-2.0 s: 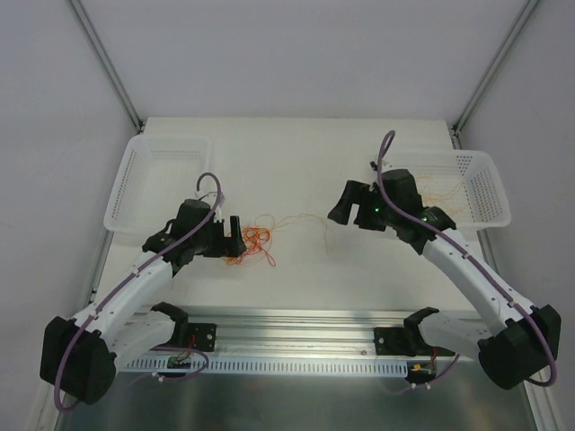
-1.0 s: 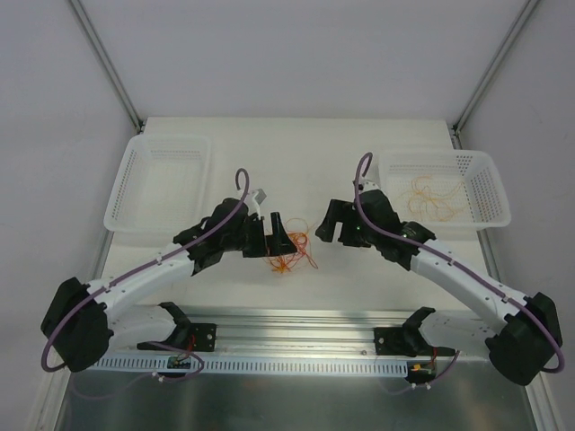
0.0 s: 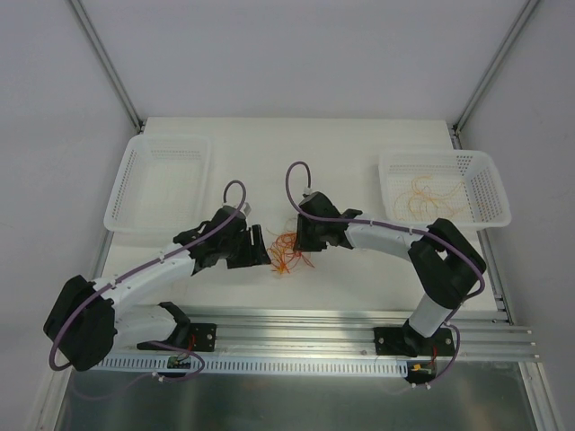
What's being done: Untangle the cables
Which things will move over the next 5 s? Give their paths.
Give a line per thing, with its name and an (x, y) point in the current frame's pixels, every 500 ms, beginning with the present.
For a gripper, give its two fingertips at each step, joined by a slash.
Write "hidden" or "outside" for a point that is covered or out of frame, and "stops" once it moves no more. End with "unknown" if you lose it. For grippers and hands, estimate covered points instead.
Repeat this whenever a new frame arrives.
red-orange cable: (288, 249) (288, 249) (302, 241) (320, 226) (308, 229) (290, 255) (292, 253) (301, 241) (310, 232) (320, 237) (330, 242)
thin yellow cable: (283, 256) (282, 256) (278, 242) (257, 209) (231, 201) (247, 242) (247, 241) (240, 222) (235, 209) (247, 223) (258, 237)
thin yellow cable: (289, 242) (288, 242) (302, 231) (311, 212) (280, 219) (270, 252) (275, 250) (293, 238) (308, 229) (314, 232) (320, 236)
thin yellow cable: (285, 253) (284, 253) (295, 245) (301, 223) (274, 218) (265, 255) (269, 253) (281, 241) (294, 231) (308, 235) (322, 239)
robot's left gripper: (253, 263)/(269, 261) (264, 260)/(271, 259) (251, 237)/(251, 237) (185, 185)/(186, 185) (180, 159)/(181, 159) (241, 212)/(242, 212) (237, 212)/(238, 213) (226, 207)/(227, 207) (165, 178)/(167, 178) (149, 177)/(150, 177) (225, 240)/(226, 240)
robot's right gripper: (295, 249)/(299, 249) (296, 248)/(297, 248) (316, 247)/(316, 247) (361, 225)/(362, 225) (360, 232)/(362, 233) (309, 225)/(332, 224) (256, 253)/(276, 246) (266, 252)/(266, 252) (337, 226)/(337, 226) (372, 223)/(372, 223) (359, 224)/(372, 226)

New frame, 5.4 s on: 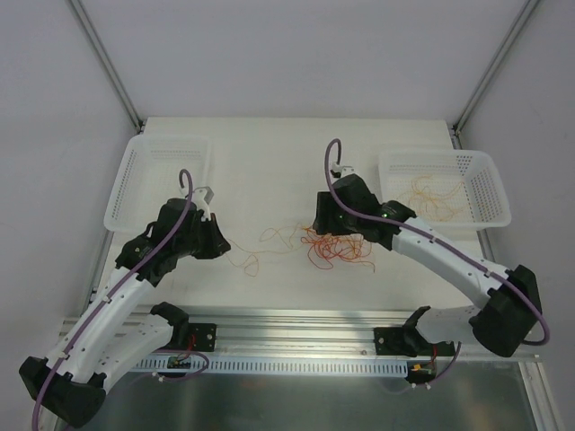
red-orange cable: (338, 247) (338, 248) (341, 252) (309, 248) (276, 241) (272, 246) (272, 246) (272, 247) (290, 249) (320, 244) (322, 244)
thin yellow cable: (268, 249) (267, 250) (258, 240) (233, 219) (214, 215) (236, 238) (236, 240) (235, 240) (246, 223) (151, 184) (191, 177)
thin yellow cable: (325, 239) (325, 240) (322, 238) (300, 228) (286, 237) (287, 241) (287, 242) (286, 243) (314, 247) (341, 220) (344, 218)
thin yellow cable: (334, 243) (335, 244) (340, 247) (308, 245) (273, 246) (274, 250) (274, 251) (274, 251) (309, 257) (329, 247) (333, 247)
robot's left gripper: (229, 246)/(230, 246) (229, 248)/(230, 248) (222, 246)/(223, 246) (172, 201)/(173, 201) (189, 198)/(190, 198) (225, 230)/(225, 231) (225, 235)/(225, 235) (223, 236)/(224, 236) (198, 202)/(199, 202) (104, 152)/(106, 152) (167, 154)/(168, 154)
robot's right gripper: (316, 225)/(333, 225) (302, 227)/(316, 228) (319, 228)/(319, 228) (375, 213)/(375, 213) (369, 217)/(373, 218) (307, 218)/(324, 215) (284, 238)/(298, 234) (288, 243)/(292, 242) (327, 238)/(327, 238) (365, 240)/(365, 240) (356, 233)/(364, 234)

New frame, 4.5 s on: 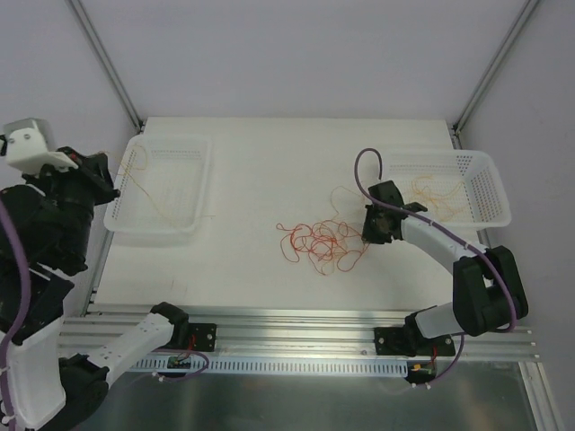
thin yellow cable: (145, 181) (194, 177) (250, 219) (258, 217) (261, 225) (261, 227) (265, 229) (292, 193) (389, 148) (433, 166) (430, 184)
robot's left gripper: (104, 152)/(105, 152) (167, 154)/(168, 154) (224, 180)/(225, 180) (240, 181)/(241, 181) (247, 190)/(248, 191) (244, 190)/(245, 191) (232, 188)/(236, 189) (203, 188)/(233, 202) (213, 223)/(241, 234) (215, 248)/(243, 256) (215, 240)/(243, 249)
robot's right gripper: (365, 240)/(365, 240) (356, 233)/(364, 234) (344, 209)/(372, 206) (313, 220)/(333, 205) (265, 214)/(280, 193) (240, 235)/(249, 216) (248, 229)/(248, 229) (280, 207)/(280, 207) (375, 121)/(375, 121) (451, 114)/(451, 114) (443, 143)/(443, 143)

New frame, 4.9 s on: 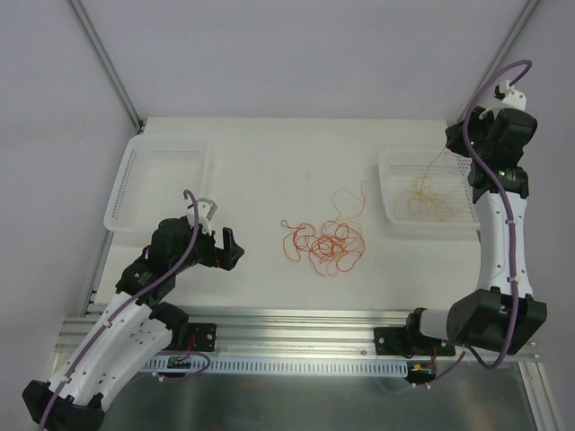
red-orange cable: (323, 244) (323, 244) (323, 244) (322, 244) (304, 244) (299, 244) (299, 244) (299, 244) (298, 244) (279, 241) (262, 238)
thin yellow cable: (431, 181) (426, 197) stops
thin yellow cable: (346, 216) (346, 216) (346, 216) (345, 217) (333, 230) (332, 234) (333, 234) (335, 231) (342, 220) (401, 177) (497, 134)
thin yellow cable: (333, 247) (333, 247) (333, 247) (332, 247) (310, 250) (304, 251) (304, 251) (303, 251) (300, 249) (276, 247) (259, 245)
robot's left gripper: (215, 240)/(243, 249) (215, 239)/(243, 248) (215, 239)/(243, 249) (217, 241)/(244, 250) (219, 243)/(246, 253) (232, 246)/(258, 253) (269, 236)/(295, 247) (282, 244)/(298, 251) (282, 245)/(283, 245) (255, 245)/(256, 245) (241, 247)/(242, 246)
robot's right gripper: (449, 130)/(449, 130) (431, 172)/(444, 184) (408, 163)/(433, 178) (334, 242)/(359, 244) (283, 261)/(305, 257) (305, 221)/(329, 216) (346, 213)/(368, 213) (346, 221)/(355, 220) (363, 200)/(363, 200) (459, 133)/(459, 133) (517, 136)/(517, 136)

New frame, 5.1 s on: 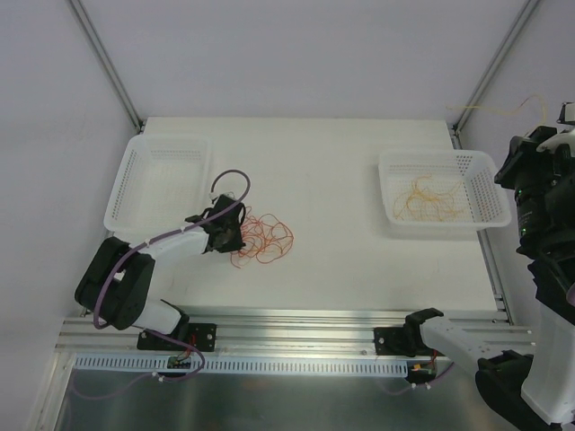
thin yellow cable: (509, 128) (468, 155) (468, 145) (473, 130) (456, 138) (422, 140) (411, 132) (448, 125) (427, 186) (426, 191) (427, 191)
robot's left gripper: (238, 247)/(238, 247) (230, 250)/(244, 247) (220, 234)/(249, 233) (208, 229)/(238, 234) (203, 238)/(233, 244) (203, 239)/(233, 245) (203, 239)/(233, 245) (203, 239)/(233, 245) (204, 239)/(234, 246) (204, 239)/(234, 246) (207, 242)/(238, 248)
robot's right gripper: (519, 137)/(519, 137) (500, 134)/(500, 134) (481, 106)/(481, 106) (504, 85)/(504, 85) (480, 93)/(480, 93) (419, 139)/(419, 139) (434, 91)/(434, 91) (476, 80)/(476, 80) (438, 173)/(438, 173) (434, 180)/(450, 192) (375, 167)/(400, 173)

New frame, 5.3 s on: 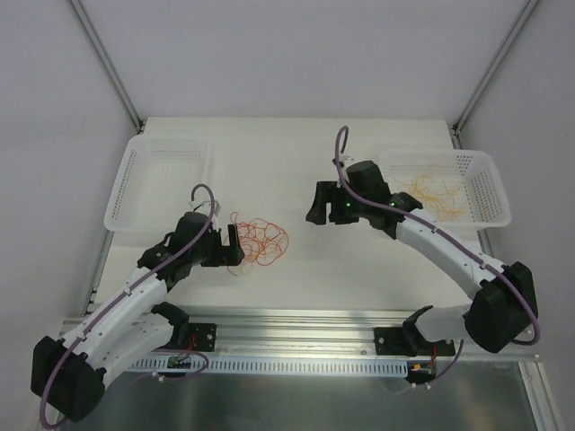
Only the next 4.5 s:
red-orange cable: (256, 242) (256, 242) (255, 242) (254, 242) (264, 244) (276, 244) (283, 248) (287, 252) stops
thin yellow cable: (254, 249) (254, 249) (254, 249) (258, 253) (284, 239) (338, 204) (390, 161) (440, 118) (423, 126) (441, 154)
robot's left gripper: (214, 254)/(243, 254) (220, 268)/(242, 264) (236, 264)/(239, 263) (238, 267)/(239, 266) (239, 266)/(240, 266) (241, 265)/(242, 264) (242, 263)/(243, 263) (241, 263)/(244, 261) (224, 240)/(252, 234) (211, 230)/(241, 232)
robot's right gripper: (309, 216)/(330, 215) (259, 246)/(271, 243) (252, 253)/(262, 251) (260, 257)/(260, 257) (296, 230)/(296, 230) (378, 171)/(378, 171) (445, 149)/(445, 149) (505, 102)/(505, 102) (459, 93)/(459, 93) (470, 105)/(470, 105)

